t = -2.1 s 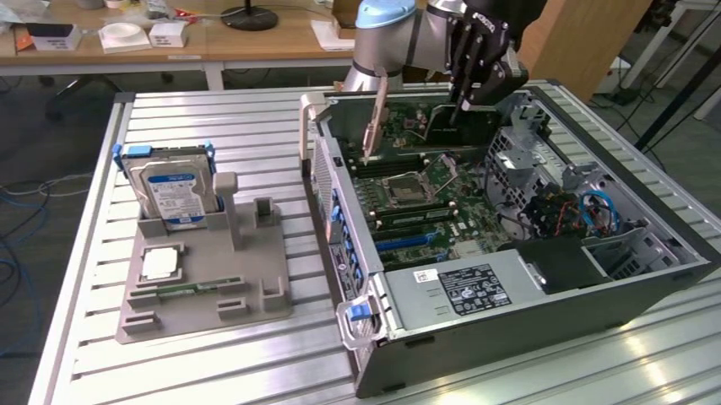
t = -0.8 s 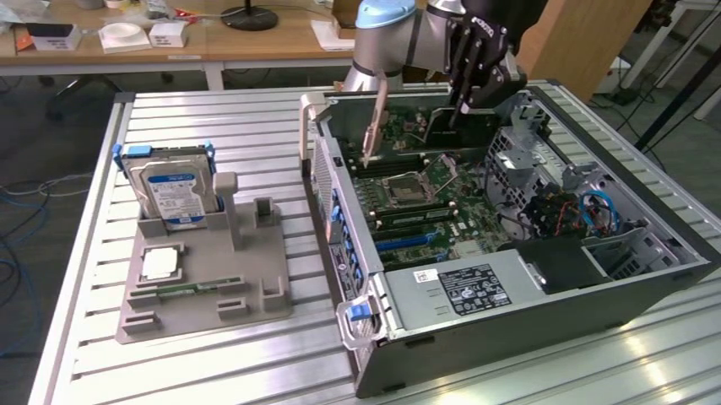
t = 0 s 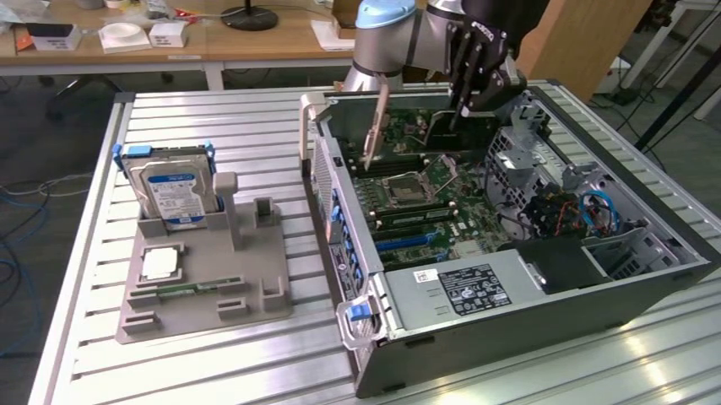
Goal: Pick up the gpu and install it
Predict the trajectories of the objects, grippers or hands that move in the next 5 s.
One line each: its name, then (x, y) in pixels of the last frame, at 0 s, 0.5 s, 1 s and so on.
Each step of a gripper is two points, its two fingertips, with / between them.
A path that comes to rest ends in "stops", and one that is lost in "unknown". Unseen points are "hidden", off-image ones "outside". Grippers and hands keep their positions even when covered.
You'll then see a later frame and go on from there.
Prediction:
graphics card with black heatsink: (433, 130) (433, 132) (434, 134) (434, 135) (434, 137) (433, 138) (433, 139) (432, 142) stops
gripper: (451, 120)/(457, 129) (452, 122)/(457, 130) (452, 123)/(458, 131) (453, 124)/(458, 133) (452, 126)/(458, 134) (452, 128)/(457, 136) (451, 129)/(457, 138) (450, 131)/(456, 139) stops

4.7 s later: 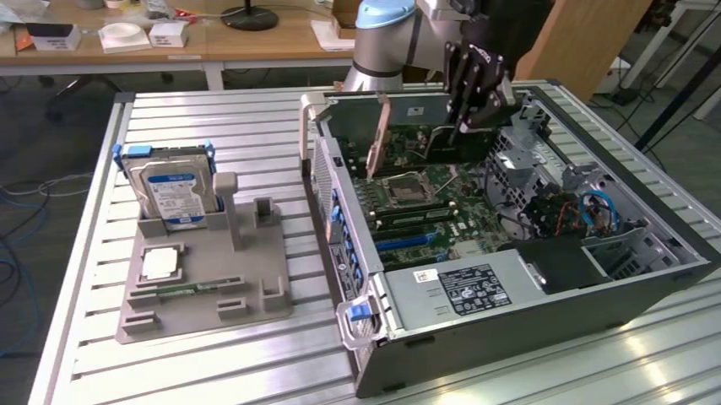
graphics card with black heatsink: (430, 145) (430, 147) (429, 149) (429, 151) (429, 153) (430, 155) (431, 157) (431, 159) (431, 161) (430, 164) (428, 167)
gripper: (450, 135)/(455, 143) (450, 136)/(455, 145) (449, 138)/(454, 147) (448, 141)/(454, 149) (448, 143)/(454, 151) (448, 144)/(454, 152) (450, 146)/(455, 155) (450, 147)/(456, 155) (449, 149)/(455, 158) (448, 152)/(454, 160) (447, 156)/(452, 164)

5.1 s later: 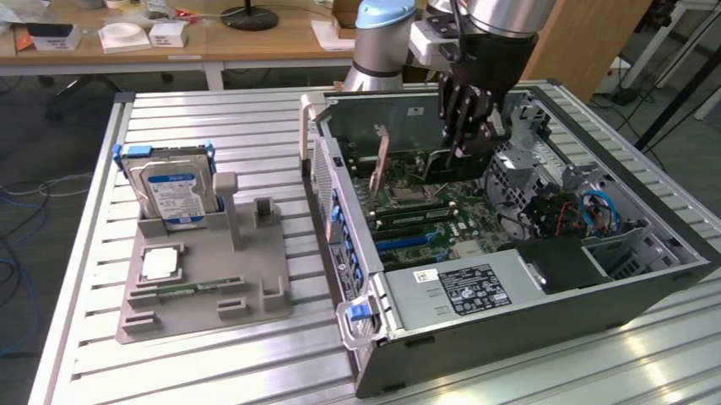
graphics card with black heatsink: (428, 168) (429, 171) (429, 175) (428, 180) (426, 184) (424, 188) (422, 192) (421, 196) (419, 200) (417, 203) (416, 206)
gripper: (447, 157)/(452, 165) (447, 160)/(452, 168) (447, 163)/(452, 172) (446, 168)/(451, 176) (443, 173)/(449, 181) (441, 177)/(446, 185) (440, 181)/(445, 190) (439, 185)/(444, 194) (437, 190)/(442, 198) (436, 194)/(440, 203) (434, 197)/(439, 206)

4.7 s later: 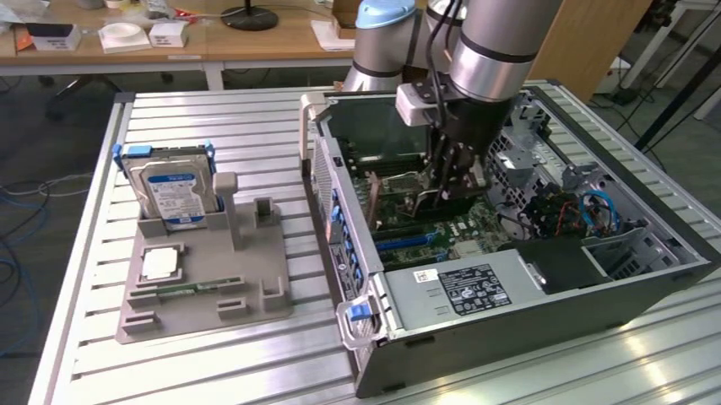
graphics card with black heatsink: (417, 205) (416, 206) (414, 208) (411, 212) (409, 216) (406, 219) (404, 222) stops
gripper: (435, 196)/(440, 204) (434, 197)/(439, 206) (433, 198)/(438, 207) (430, 202)/(435, 211) (426, 206)/(430, 215) (423, 210)/(427, 218) (420, 212)/(425, 221) stops

